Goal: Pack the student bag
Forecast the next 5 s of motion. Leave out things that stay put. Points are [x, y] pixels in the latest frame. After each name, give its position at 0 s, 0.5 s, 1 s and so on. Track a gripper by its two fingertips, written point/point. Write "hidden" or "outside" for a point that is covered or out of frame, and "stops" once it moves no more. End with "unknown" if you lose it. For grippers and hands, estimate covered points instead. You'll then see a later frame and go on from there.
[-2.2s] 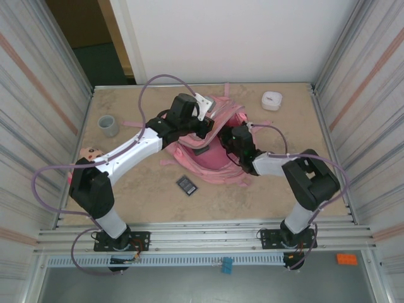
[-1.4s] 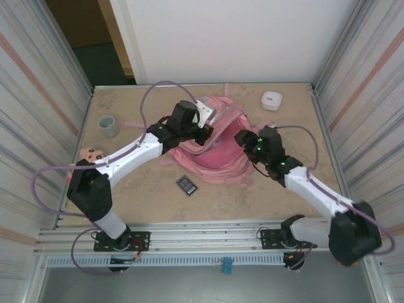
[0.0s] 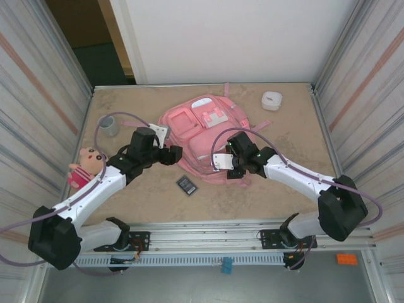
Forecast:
robot's left gripper: [168, 145]/[182, 149] [167, 148]/[181, 151] [164, 151]/[175, 154] [174, 148]/[182, 158] [181, 150]/[182, 153] [182, 154]/[182, 154] [192, 168]/[192, 168] [193, 169]/[194, 169] stops
robot's right gripper: [229, 170]/[228, 153] [225, 163]/[224, 158] [226, 147]/[226, 147] [228, 150]/[228, 149] [228, 150]/[228, 149] [227, 150]/[227, 149] [226, 159]/[235, 147] [229, 170]/[238, 176] [231, 159]/[236, 169] [230, 162]/[236, 175] [226, 164]/[227, 167]

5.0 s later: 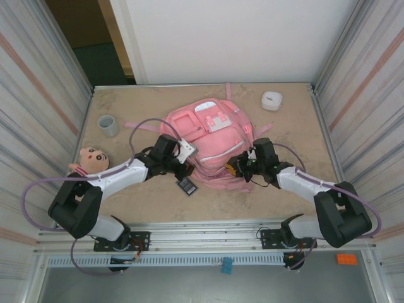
pink backpack: [210, 143] [203, 143] [200, 143] [200, 143] [201, 143] [203, 144] [202, 145] [204, 145] [205, 145] [203, 146] [201, 146]
robot's left gripper: [196, 168]/[196, 169] [210, 178]/[210, 179] [210, 179]/[211, 179] [219, 174]/[226, 186] [193, 148]/[202, 169] [200, 162]/[200, 163] [198, 162]/[198, 164] [203, 163]/[203, 164] [204, 162]/[204, 164] [205, 160]/[205, 161] [196, 160]/[197, 162]
robot's right gripper: [226, 165]/[227, 167] [225, 156]/[225, 156] [229, 152]/[229, 152] [229, 151]/[229, 151] [229, 146]/[229, 146] [229, 146]/[235, 150] [230, 174]/[240, 173] [211, 172]/[222, 169] [218, 164]/[221, 163] [232, 161]/[232, 161] [227, 169]/[227, 169]

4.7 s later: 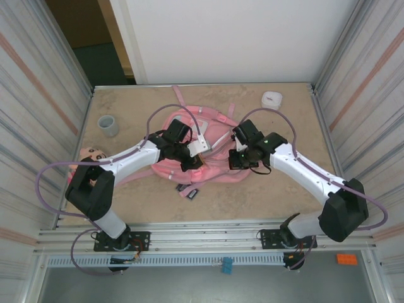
pink backpack: [203, 146] [199, 145] [196, 145] [196, 143] [195, 145] [194, 146] [195, 146] [196, 146] [200, 143] stops
robot's left gripper: [203, 161]/[203, 163] [187, 153]/[189, 160] [181, 151]/[189, 167] [204, 159]/[206, 170] [199, 163]/[199, 164] [189, 162]/[192, 176] [160, 155]/[175, 156] [163, 163]/[176, 157] [168, 147]/[183, 143] [203, 146]/[216, 165] [210, 148]/[219, 166]
robot's right gripper: [233, 164]/[234, 164] [216, 172]/[216, 172] [210, 171]/[210, 171] [212, 170]/[212, 170] [229, 163]/[229, 163] [239, 164]/[239, 164] [234, 157]/[242, 161] [233, 166]/[239, 169] [237, 164]/[244, 167] [241, 156]/[248, 158] [243, 158]/[252, 160]

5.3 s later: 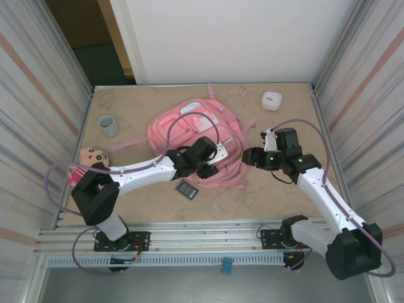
pink backpack: [199, 143] [198, 142] [197, 142] [196, 142] [196, 142] [197, 144] [201, 146] [202, 146] [203, 148] [203, 151] [202, 151]
robot's left gripper: [207, 150]/[215, 166] [212, 154]/[213, 155] [202, 146]/[203, 147] [202, 147]/[203, 148] [201, 147]/[203, 148] [198, 148]/[199, 149] [198, 146]/[202, 151] [218, 149]/[224, 166] [225, 157]/[225, 159] [213, 162]/[214, 163] [216, 155]/[222, 174]
robot's right gripper: [243, 157]/[251, 159] [241, 159]/[250, 161] [231, 166]/[239, 165] [217, 164]/[225, 162] [227, 160]/[227, 160] [235, 156]/[235, 156] [232, 165]/[232, 165] [232, 165]/[232, 165] [235, 162]/[235, 162] [240, 160]/[240, 160] [240, 158]/[240, 158]

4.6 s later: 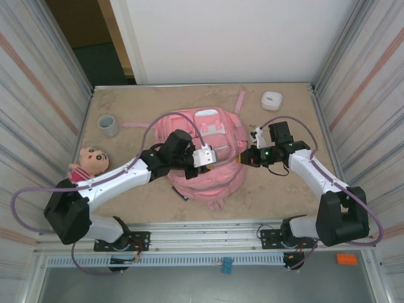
robot's left gripper: [211, 162]/[212, 166] [220, 152]/[226, 171] [225, 160]/[226, 162] [219, 166]/[219, 168] [218, 170]/[218, 172] [207, 161]/[210, 179] [188, 156]/[193, 173] [189, 163]/[191, 181] [192, 171]/[193, 172] [191, 169]/[192, 170] [191, 168]/[191, 170]
robot's right gripper: [239, 160]/[239, 160] [239, 158]/[239, 158] [240, 159]/[240, 159] [240, 150]/[240, 150] [241, 147]/[241, 147] [249, 135]/[256, 137] [248, 139]/[259, 139] [252, 136]/[264, 137] [247, 143]/[260, 136] [236, 164]/[241, 151] [230, 165]/[232, 153]

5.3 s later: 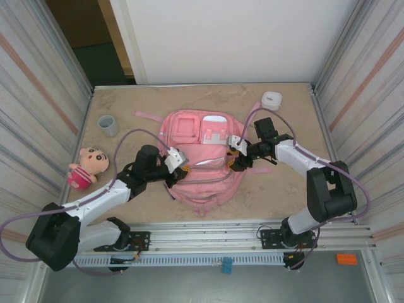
robot's left gripper: [190, 168]/[191, 169] [190, 167]/[191, 168] [190, 167]/[191, 168] [190, 167]/[191, 168] [191, 166]/[191, 167] [190, 162]/[191, 163] [193, 162]/[194, 163] [205, 160]/[206, 161] [199, 145]/[210, 150] [176, 157]/[187, 154] [181, 162]/[188, 159]
robot's right gripper: [227, 165]/[228, 155] [228, 163]/[229, 156] [231, 159]/[233, 148] [226, 164]/[227, 156] [229, 162]/[229, 162] [228, 161]/[228, 161] [222, 168]/[222, 168] [218, 161]/[218, 161] [216, 162]/[216, 162] [215, 162]/[215, 162] [213, 164]/[213, 164]

